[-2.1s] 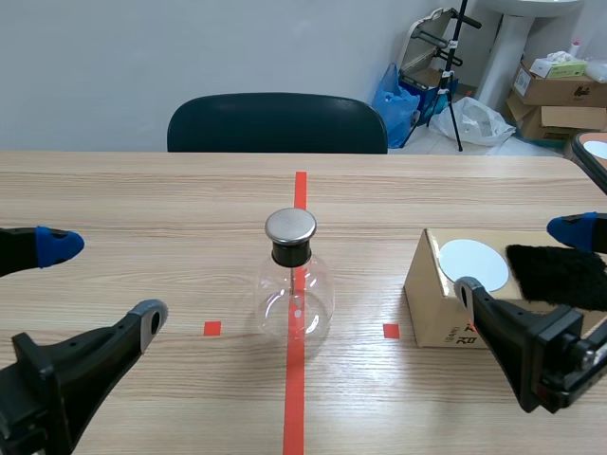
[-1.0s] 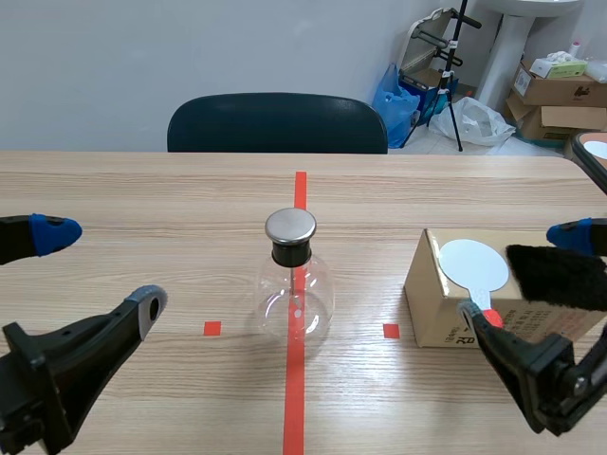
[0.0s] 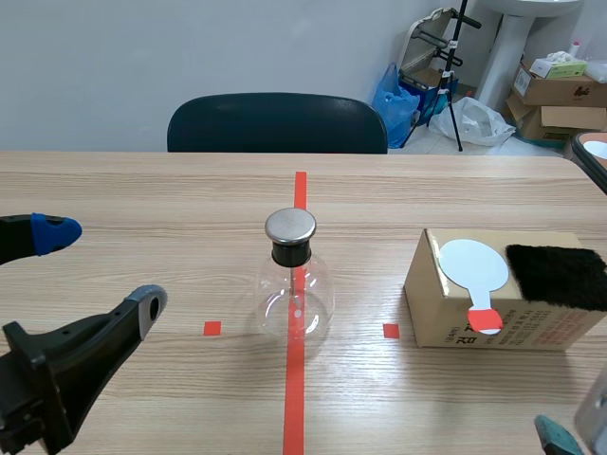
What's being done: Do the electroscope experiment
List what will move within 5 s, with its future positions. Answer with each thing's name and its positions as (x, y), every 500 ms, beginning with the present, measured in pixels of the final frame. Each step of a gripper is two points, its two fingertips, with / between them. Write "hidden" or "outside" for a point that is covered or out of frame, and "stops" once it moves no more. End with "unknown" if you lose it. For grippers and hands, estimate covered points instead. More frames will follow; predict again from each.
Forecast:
robot's right gripper: (545, 425)/outside (523, 413)/(574, 302) (499, 401)/(536, 307) (466, 355)/(504, 273) (461, 361)/(496, 280) (461, 361)/(494, 280) (466, 348)/(488, 291) (476, 321)/(483, 303) (479, 312)/(480, 311) stops

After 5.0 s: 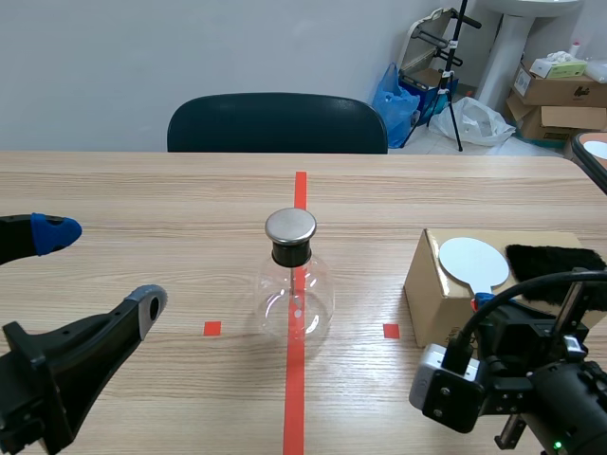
white plastic paddle with red tape: (477, 273) (477, 274) (476, 275) (476, 275) (476, 275) (475, 275) (473, 275) (454, 248) (432, 214) (413, 194) (406, 195)
robot's left gripper: (86, 232)/(160, 287) (86, 232)/(160, 287) (86, 232)/(160, 287) (86, 232)/(160, 287) (86, 232)/(160, 287) (86, 232)/(160, 287) (86, 232)/(160, 287) (89, 236)/(159, 289) (157, 313)/(157, 313) (193, 323)/(193, 323) (235, 308)/(235, 308)
robot's right gripper: (479, 312)/(480, 311) (479, 312)/(480, 311) (477, 317)/(477, 315) (477, 317)/(477, 315) (477, 317)/(477, 315) (477, 317)/(477, 315) (477, 317)/(477, 315) (478, 285)/(479, 284) (442, 233)/(443, 232) (409, 245)/(409, 243) (404, 234)/(404, 233)

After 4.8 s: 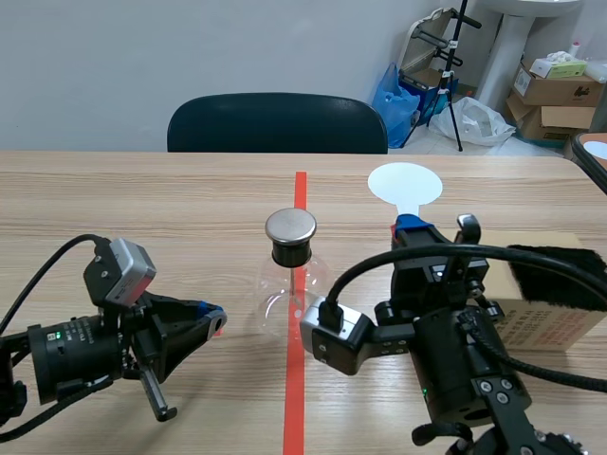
robot's left gripper: (225, 311)/(225, 311) (241, 306)/(241, 306) (245, 303)/(245, 303) stops

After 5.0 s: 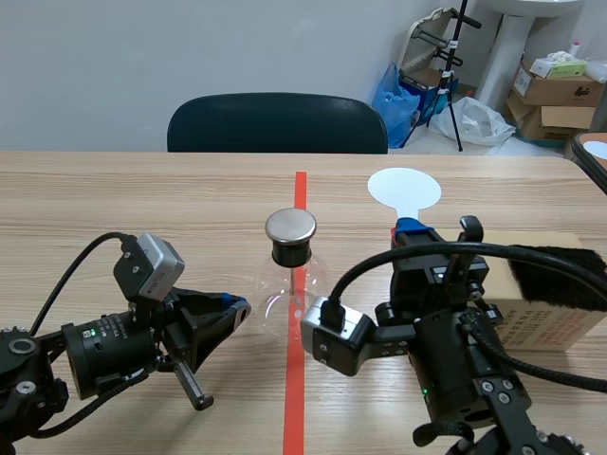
white plastic paddle with red tape: (406, 199) (368, 204) (335, 213) (302, 222) (289, 226) (318, 216) (376, 206) (440, 200) (388, 202) (316, 217) (299, 222)
robot's right gripper: (403, 236)/(404, 235) (370, 241)/(370, 240) (312, 261)/(312, 259) (305, 264)/(305, 263) (305, 264)/(305, 263) (316, 258)/(316, 257) (398, 237)/(398, 235) (442, 236)/(443, 234) (395, 237)/(396, 236) (325, 255)/(325, 253) (311, 261)/(311, 260)

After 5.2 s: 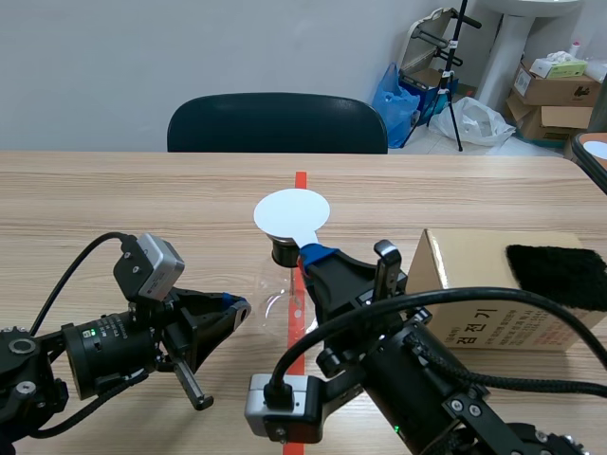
white plastic paddle with red tape: (297, 223) (300, 222) (370, 203) (420, 198) stops
robot's right gripper: (311, 261)/(311, 260) (313, 260)/(313, 259) (371, 241)/(371, 239) (416, 236)/(416, 234) stops

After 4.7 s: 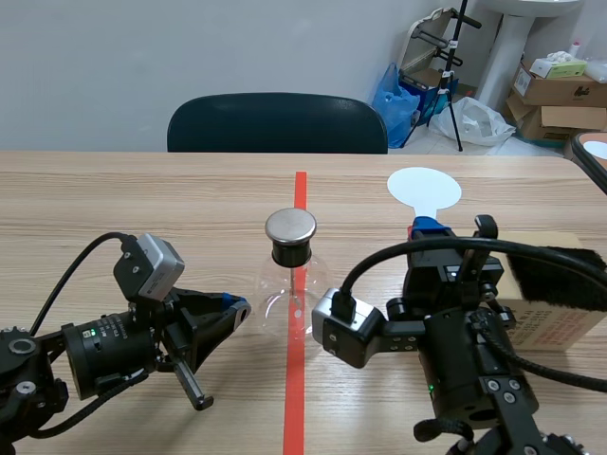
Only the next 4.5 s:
white plastic paddle with red tape: (425, 198) (425, 198) (425, 198) (463, 193) (548, 227) (556, 251) (563, 275) (568, 290) (567, 293) (566, 296)
robot's left gripper: (249, 302)/(249, 302) (249, 302)/(249, 302) (249, 302)/(249, 302) (249, 302)/(249, 302) (248, 302)/(248, 302) (190, 306)/(190, 306) (148, 306)/(153, 324) (119, 264)/(113, 430) (119, 269)/(114, 433) (119, 269)/(114, 433)
robot's right gripper: (420, 236)/(420, 234) (420, 236)/(420, 234) (420, 235)/(420, 234) (456, 234)/(457, 232) (556, 271)/(557, 270) (605, 298)/outside (582, 331)/(583, 330) (598, 331)/(599, 330) (584, 343)/(585, 342) (600, 346)/(602, 345)

